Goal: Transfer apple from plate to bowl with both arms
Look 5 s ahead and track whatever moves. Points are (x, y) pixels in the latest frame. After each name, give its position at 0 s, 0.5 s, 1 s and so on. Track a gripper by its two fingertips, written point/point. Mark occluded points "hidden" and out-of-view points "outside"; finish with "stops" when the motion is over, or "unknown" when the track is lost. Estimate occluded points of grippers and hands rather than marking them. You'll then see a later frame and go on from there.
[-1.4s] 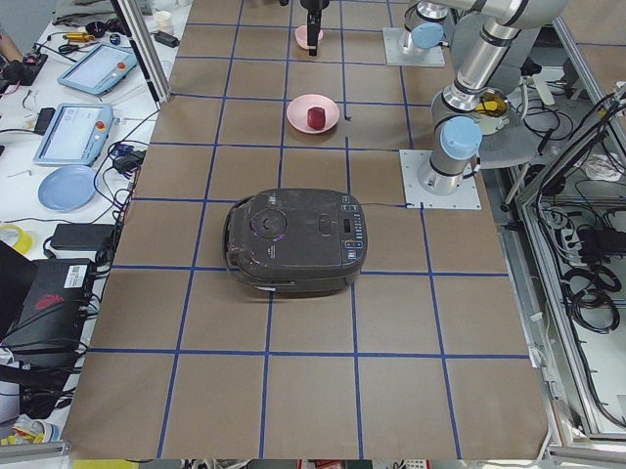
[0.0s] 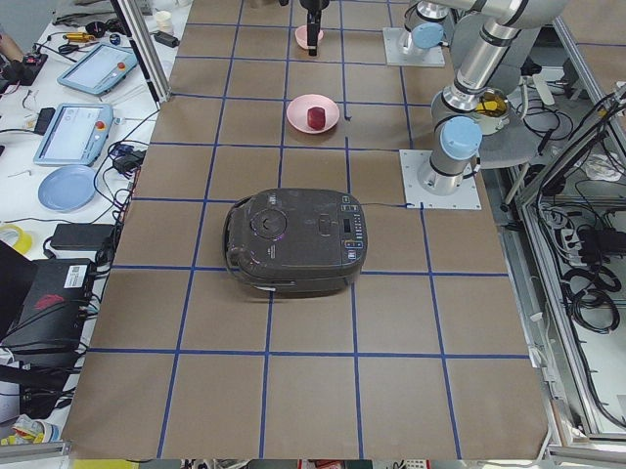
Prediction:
red apple: (316, 117) (316, 117) (316, 117) (316, 117) (316, 117) (316, 117) (316, 117) (316, 117) (309, 110) (302, 104) (295, 94)
right gripper: (313, 56)/(313, 50) (313, 56)/(313, 50) (312, 57)/(312, 51) (311, 59)/(311, 54) (309, 62)/(309, 56) (310, 76)/(310, 70) (313, 99)/(313, 92) (316, 121)/(316, 113) (309, 115)/(309, 108) (302, 110)/(302, 102) (295, 101)/(295, 93)

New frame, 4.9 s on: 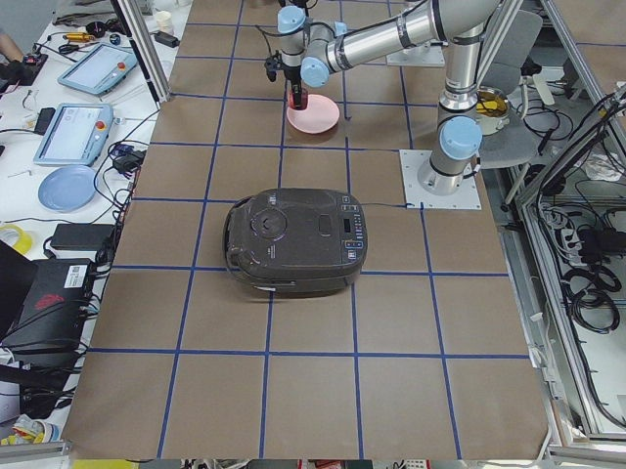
red apple: (297, 99) (288, 79) (288, 75) (293, 69) (299, 63) (305, 59) (306, 63) (307, 67) stops
right gripper: (297, 106)/(297, 98) (287, 86)/(287, 78) (288, 82)/(288, 74) (294, 76)/(293, 68) (301, 69)/(300, 62) (308, 64)/(306, 58) (307, 62)/(305, 55) (305, 59)/(304, 53) (305, 52)/(304, 46) (306, 32)/(306, 26) (297, 47)/(297, 41)
left gripper: (305, 32)/(304, 29) (304, 42)/(303, 39) (307, 58)/(306, 54) outside outside outside outside outside outside outside outside

